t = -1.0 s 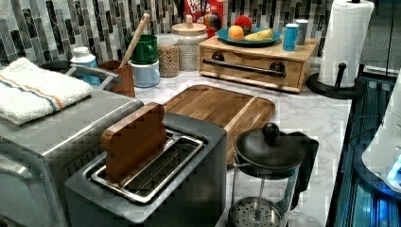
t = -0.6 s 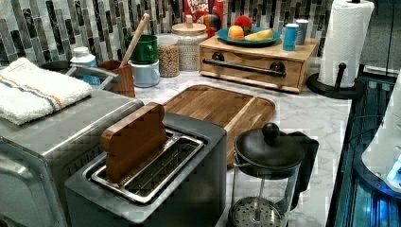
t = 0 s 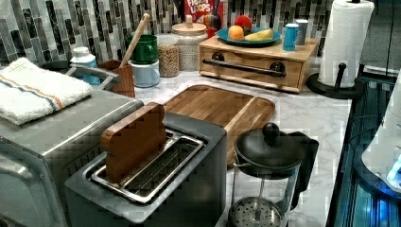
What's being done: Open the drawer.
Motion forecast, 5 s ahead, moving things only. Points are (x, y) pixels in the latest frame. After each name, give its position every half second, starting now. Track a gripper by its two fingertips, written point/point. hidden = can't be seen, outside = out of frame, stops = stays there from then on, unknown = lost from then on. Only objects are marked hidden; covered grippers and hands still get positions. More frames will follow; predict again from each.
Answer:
black robot gripper: (180, 16)/(188, 8) (201, 30)/(210, 19) (221, 45)/(231, 35) (227, 52)/(237, 41) (223, 53)/(234, 42) (221, 56)/(232, 45) (224, 69)/(235, 57) (231, 77)/(241, 64) (232, 87)/(242, 72) (230, 85)/(242, 72) (228, 84)/(242, 71)

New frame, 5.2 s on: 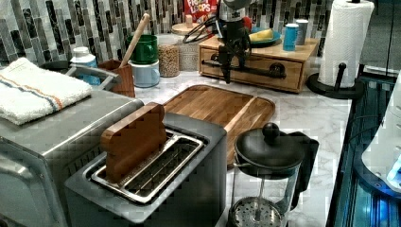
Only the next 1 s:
wooden drawer with black handle: (258, 61) (250, 67) (242, 74)
black robot gripper: (227, 83)/(242, 71) (216, 92)/(230, 80) (206, 102)/(220, 89)

